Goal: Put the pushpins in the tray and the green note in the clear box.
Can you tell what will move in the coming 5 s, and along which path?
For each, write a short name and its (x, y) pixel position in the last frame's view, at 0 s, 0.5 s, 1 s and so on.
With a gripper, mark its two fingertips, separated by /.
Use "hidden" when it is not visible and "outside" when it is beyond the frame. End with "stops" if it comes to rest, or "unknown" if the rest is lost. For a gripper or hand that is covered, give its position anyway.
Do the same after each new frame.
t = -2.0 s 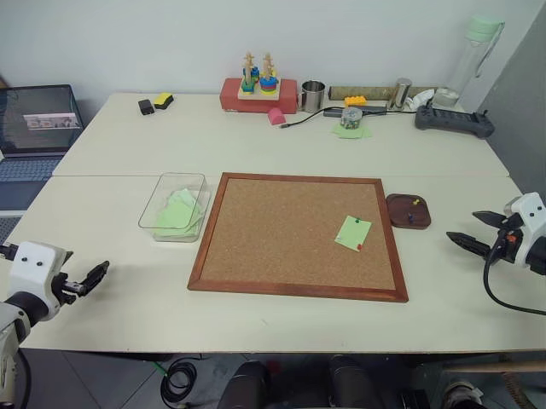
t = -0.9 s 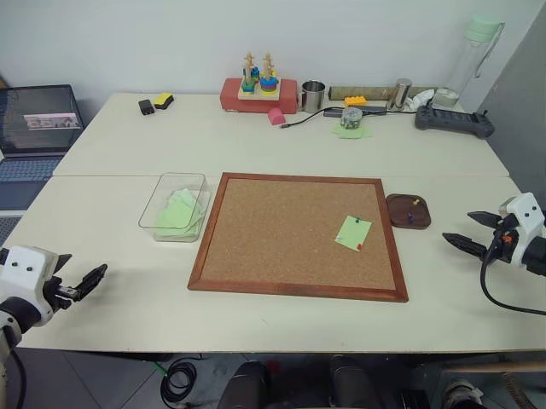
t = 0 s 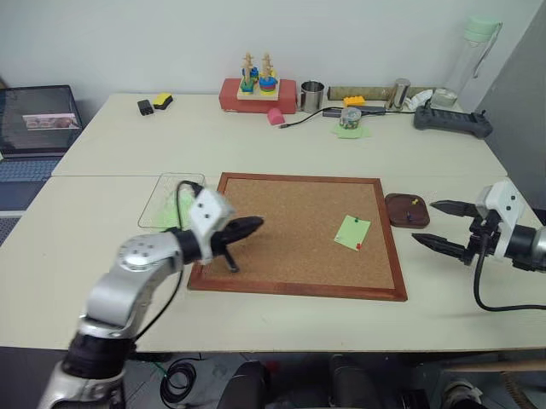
teal pushpin: (357, 220) (357, 220) (358, 221) (358, 220) (357, 218) (357, 212) (365, 204) (410, 205) hidden hidden hidden
left gripper: (264, 222)/(262, 219) (295, 232)/(293, 230) stops
right gripper: (411, 234)/(430, 204) (369, 226)/(386, 199) (354, 226)/(370, 206) (353, 222)/(361, 211) (353, 219)/(356, 215) (354, 212)/(356, 209) (363, 203)/(364, 200) (408, 204)/(409, 202) (403, 207)/(416, 198) (395, 207)/(409, 192) (363, 247)/(373, 228)

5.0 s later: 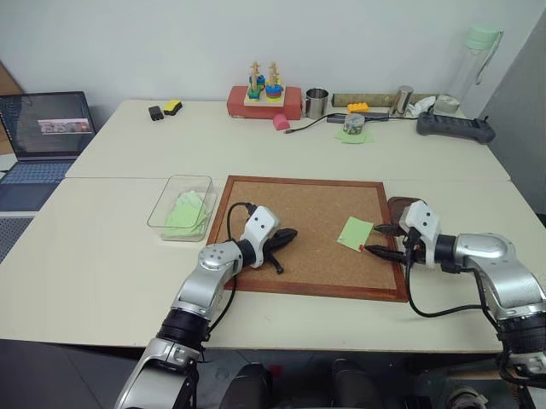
red pushpin: (361, 247) (361, 247) (361, 246) (363, 238) (395, 209) (414, 206) (414, 206) hidden (414, 206) stops
right gripper: (363, 247)/(373, 228) (357, 248)/(362, 236) (357, 247)/(358, 245) (361, 238)/(362, 235) (392, 209)/(394, 207) (408, 206)/(415, 201) (390, 213)/(409, 200) (344, 237)/(357, 217) (342, 244)/(352, 226) (344, 240)/(347, 234) (345, 241)/(351, 231)

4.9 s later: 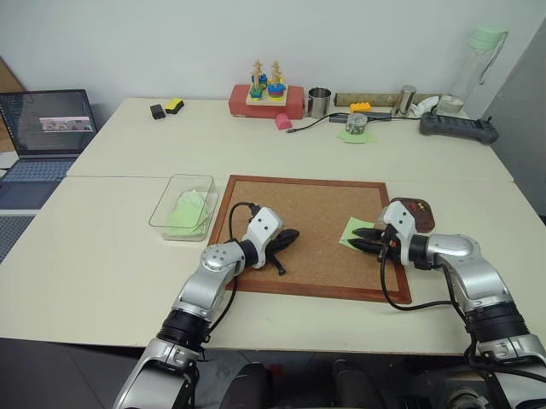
green paper note: (357, 234) (357, 234) (356, 234) (354, 227) (350, 216) (342, 210) (334, 204) (331, 205) (323, 205) (310, 198) (311, 201)
clear pushpin: (344, 239) (344, 239) (343, 239) (341, 232) (338, 227) (331, 228) (325, 228) (321, 230) (316, 227) (401, 202) (418, 212)
left gripper: (299, 233)/(298, 231) (299, 233)/(298, 231) (299, 233)/(298, 231) (299, 233)/(298, 231) (305, 229)/(300, 226) (320, 221)/(309, 216) (335, 214)/(317, 206) (336, 214)/(330, 211) (329, 212)/(326, 210) (315, 202)/(313, 200) (316, 205)/(313, 203)
right gripper: (347, 240)/(352, 232) (339, 245)/(347, 230) (338, 242)/(342, 235) (337, 233)/(339, 231) (334, 229)/(336, 225) (328, 230)/(329, 226) (321, 232)/(322, 227) (316, 233)/(317, 229) (313, 229)/(314, 225) (398, 202)/(400, 199) (412, 210)/(424, 203)

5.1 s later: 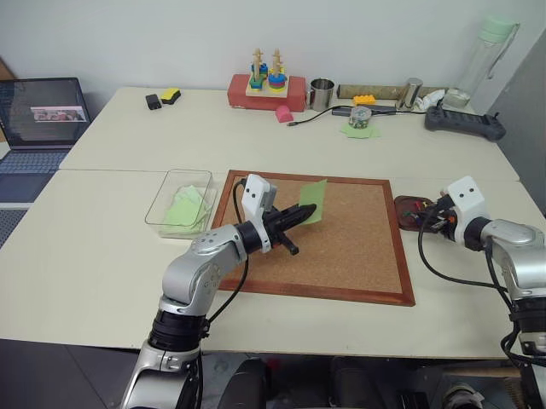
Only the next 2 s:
green paper note: (312, 202) (241, 181) (169, 161) (189, 204) (184, 207)
left gripper: (317, 206)/(314, 204) (245, 187)/(242, 186) (174, 169)/(171, 167) (183, 177)/(160, 176) (175, 221)/(149, 197)
right gripper: (409, 214)/(424, 205) (375, 209)/(386, 190) (340, 204)/(348, 175) (335, 205)/(345, 176) (390, 224)/(401, 197)

